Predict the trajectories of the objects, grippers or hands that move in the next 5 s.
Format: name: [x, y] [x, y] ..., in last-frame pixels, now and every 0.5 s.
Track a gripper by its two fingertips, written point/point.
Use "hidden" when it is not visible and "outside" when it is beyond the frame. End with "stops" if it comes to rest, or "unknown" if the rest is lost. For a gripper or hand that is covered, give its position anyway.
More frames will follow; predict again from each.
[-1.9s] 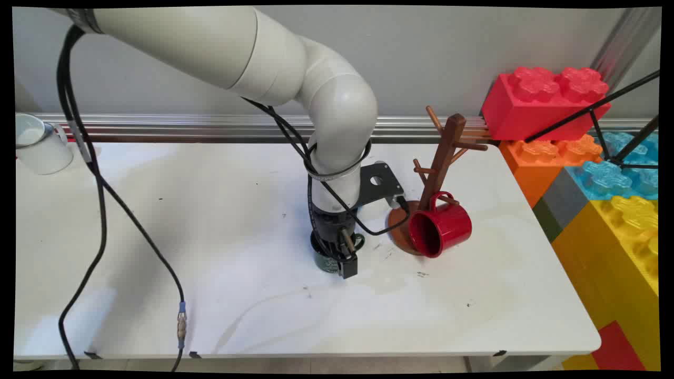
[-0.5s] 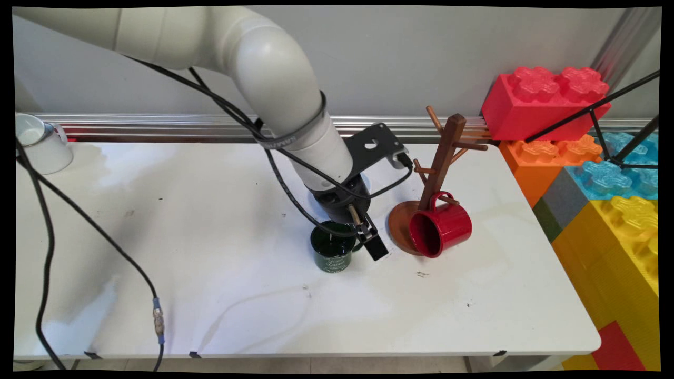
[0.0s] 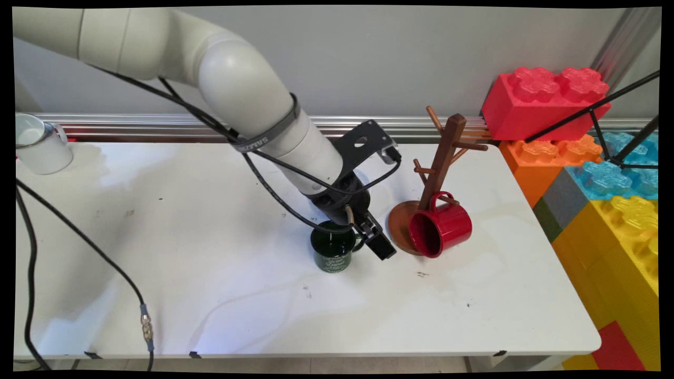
robot gripper: [391, 255]/[375, 214] [404, 251]/[388, 212] [424, 251]/[408, 212] [431, 251]/[414, 212] [438, 250]/[421, 211] [450, 250]/[433, 211] [464, 250]/[446, 211] [476, 248]/[457, 210] [478, 244]/[462, 213] [469, 240]/[459, 223] [463, 238]/[456, 229]

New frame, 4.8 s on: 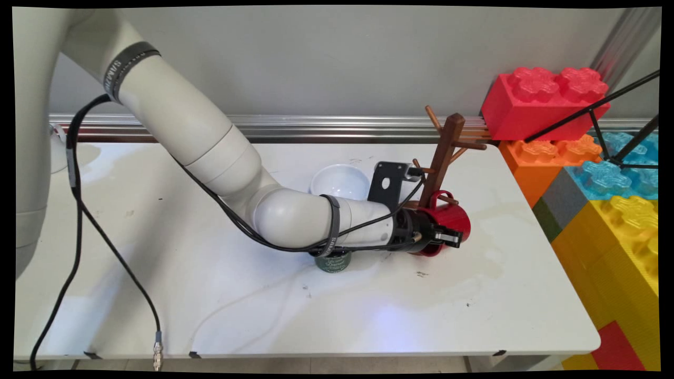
red mug: [439, 226] [442, 226] [444, 226] [461, 227] [472, 231] [478, 236] [465, 233] [447, 228] [436, 226] [424, 224] [413, 228]
robot gripper: [462, 238]/[455, 230] [465, 237]/[458, 229] [468, 237]/[460, 228] [483, 239]/[475, 230] [494, 245]/[486, 236] [499, 251]/[492, 242] [487, 250]/[480, 240] [471, 247]/[465, 238] [455, 246]/[449, 237] [440, 244]/[434, 235] [427, 249]/[422, 240]

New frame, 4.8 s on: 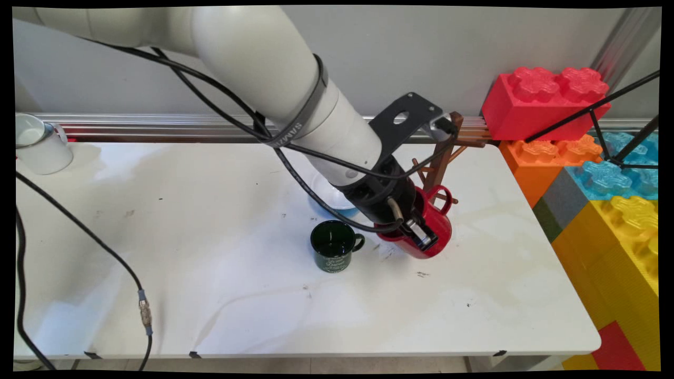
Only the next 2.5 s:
red mug: [417, 223] [408, 236] [399, 249] [393, 258] [393, 264] [392, 267]
robot gripper: [431, 243]/[425, 235] [421, 258]/[417, 249] [411, 272]/[408, 263] [407, 284]/[404, 275] [408, 290]/[405, 281] [409, 292]/[406, 283]

